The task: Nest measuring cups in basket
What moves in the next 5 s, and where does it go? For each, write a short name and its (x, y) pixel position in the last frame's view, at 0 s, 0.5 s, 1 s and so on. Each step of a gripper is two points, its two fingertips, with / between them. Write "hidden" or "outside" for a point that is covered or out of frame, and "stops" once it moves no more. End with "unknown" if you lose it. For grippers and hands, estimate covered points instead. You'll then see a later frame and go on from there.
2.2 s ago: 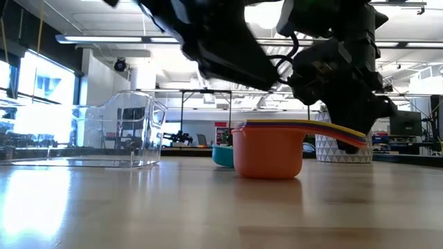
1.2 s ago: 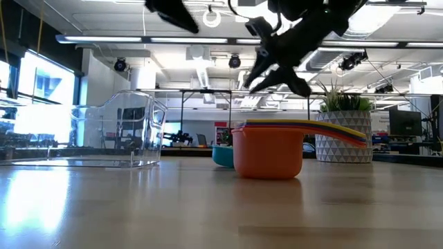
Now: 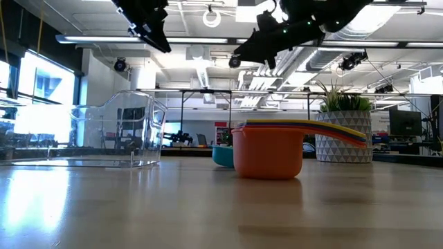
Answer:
green measuring cup: hidden hidden hidden hidden hidden hidden hidden (262, 114) (276, 81) (286, 77) (288, 96)
robot's left gripper: (167, 51)/(170, 51) (158, 57)/(162, 57) (153, 61)/(157, 61) stops
robot's right gripper: (233, 53)/(236, 59) (234, 91)/(235, 94) (233, 128)/(233, 130) (238, 142)/(237, 142) (242, 152)/(242, 151) (243, 153)/(243, 153) (246, 141)/(246, 141) (249, 110)/(249, 110) (262, 75)/(262, 75) (273, 63)/(273, 63) (266, 96)/(266, 96)

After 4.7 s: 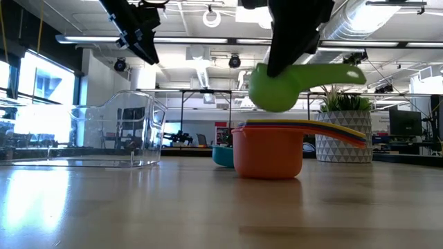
green measuring cup: (289, 83) (287, 104) (285, 124) (284, 131) stops
teal measuring cup: (230, 156) (230, 156) (230, 156) (230, 156) (230, 156) (230, 156) (230, 156) (230, 156) (229, 152) (233, 128) (251, 91)
robot's left gripper: (154, 64)/(158, 63) (153, 64)/(157, 63) (153, 64)/(157, 63) (154, 64)/(158, 63) (148, 68)/(151, 67) stops
robot's right gripper: (272, 78)/(272, 78) (269, 101)/(269, 101) (267, 99)/(268, 102) (257, 102)/(260, 105) (220, 84)/(223, 87) (222, 95)/(223, 99) (223, 127)/(222, 128) (225, 155)/(223, 155) (224, 155)/(225, 155) (230, 127)/(230, 127) (246, 98)/(246, 98)

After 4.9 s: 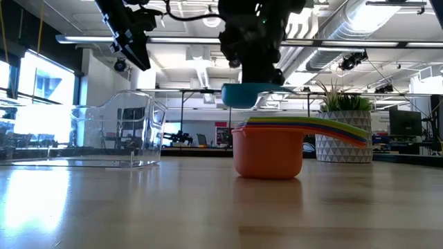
teal measuring cup: (246, 93) (269, 88) (291, 108) (290, 119) (290, 125) stops
robot's left gripper: (146, 70)/(149, 68) (146, 70)/(149, 68) (146, 70)/(149, 68) (146, 70)/(149, 68) (146, 70)/(149, 68) (151, 67)/(154, 64) (157, 58)/(159, 54) (157, 50)/(161, 44) (151, 36)/(155, 26) (145, 24)/(150, 12) (145, 19)/(149, 6)
robot's right gripper: (244, 100)/(244, 100) (262, 95)/(262, 95) (278, 112)/(278, 112) (276, 111)/(277, 113) (283, 110)/(286, 112) (341, 106)/(342, 106) (407, 102)/(404, 101) outside outside/(442, 114) outside outside

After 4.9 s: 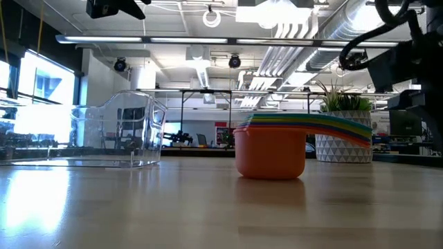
dark navy measuring cup: hidden hidden (411, 113) (296, 69) (282, 93) (285, 108) (291, 120) stops
robot's left gripper: (145, 18)/(149, 6) (145, 19)/(149, 7) (145, 19)/(149, 7) (149, 20)/(150, 10) (149, 20)/(150, 11) (150, 20)/(150, 11) (150, 20)/(150, 12) (150, 20)/(150, 12) (145, 16)/(144, 8) (131, 28)/(128, 19) (120, 21)/(114, 10)
robot's right gripper: outside outside (405, 118)/(405, 118) (290, 79)/(290, 79) (274, 102)/(274, 102) (274, 116)/(275, 116) (270, 113)/(275, 117) (267, 98)/(273, 103) (267, 89)/(273, 93) stops

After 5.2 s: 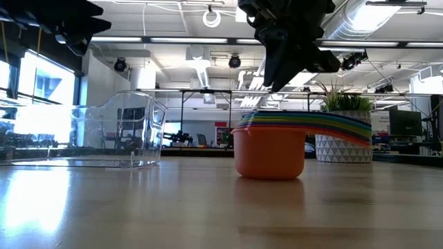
robot's left gripper: (112, 25)/(105, 13) (103, 47)/(94, 36) (98, 47)/(87, 38) (100, 49)/(90, 38) (100, 49)/(90, 38) (97, 45)/(85, 35) outside outside outside outside outside
robot's right gripper: (267, 88)/(273, 92) (268, 88)/(274, 92) (266, 85)/(271, 90) (276, 38)/(280, 42) (291, 42)/(294, 46) (286, 48)/(289, 50) (281, 56)/(284, 58) (282, 57)/(285, 59) (282, 56)/(285, 59) (272, 42)/(279, 52) (281, 25)/(290, 45)

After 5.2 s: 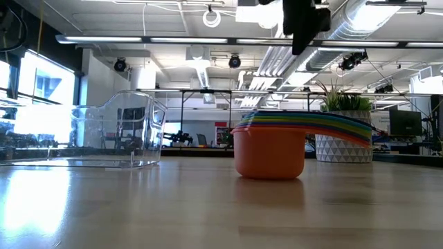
orange measuring cup: (277, 150) (277, 150) (277, 150) (277, 150) (276, 150) (274, 150) (272, 150) (270, 149) (265, 146) (260, 142) (257, 139)
red measuring cup: (278, 146) (278, 146) (278, 146) (278, 146) (278, 146) (276, 146) (274, 146) (272, 145) (267, 142) (263, 138) (260, 135)
blue measuring cup: (280, 141) (280, 141) (280, 141) (280, 141) (280, 141) (278, 141) (276, 141) (274, 140) (270, 137) (266, 133) (262, 131)
yellow measuring cup: (283, 136) (283, 136) (283, 136) (283, 136) (283, 136) (281, 136) (279, 136) (277, 136) (273, 132) (268, 129) (265, 127)
green measuring cup: (286, 131) (286, 131) (286, 131) (286, 131) (286, 131) (284, 131) (282, 131) (280, 131) (276, 128) (271, 125) (268, 122)
teal measuring cup: (289, 125) (289, 125) (289, 125) (289, 125) (288, 125) (287, 125) (285, 125) (283, 125) (279, 122) (274, 120) (271, 118)
dark navy measuring cup: (291, 120) (291, 120) (291, 120) (291, 120) (291, 120) (289, 120) (288, 120) (286, 120) (281, 118) (277, 115) (273, 113)
robot's right gripper: (288, 36)/(296, 55) (303, 57)/(309, 74) (309, 78)/(313, 92) (307, 99)/(314, 108) (324, 117)/(326, 124) (318, 113)/(321, 124) (312, 143)/(318, 145) (310, 144)/(315, 146) (307, 144)/(314, 146) (307, 144)/(315, 144) (293, 137)/(302, 138)

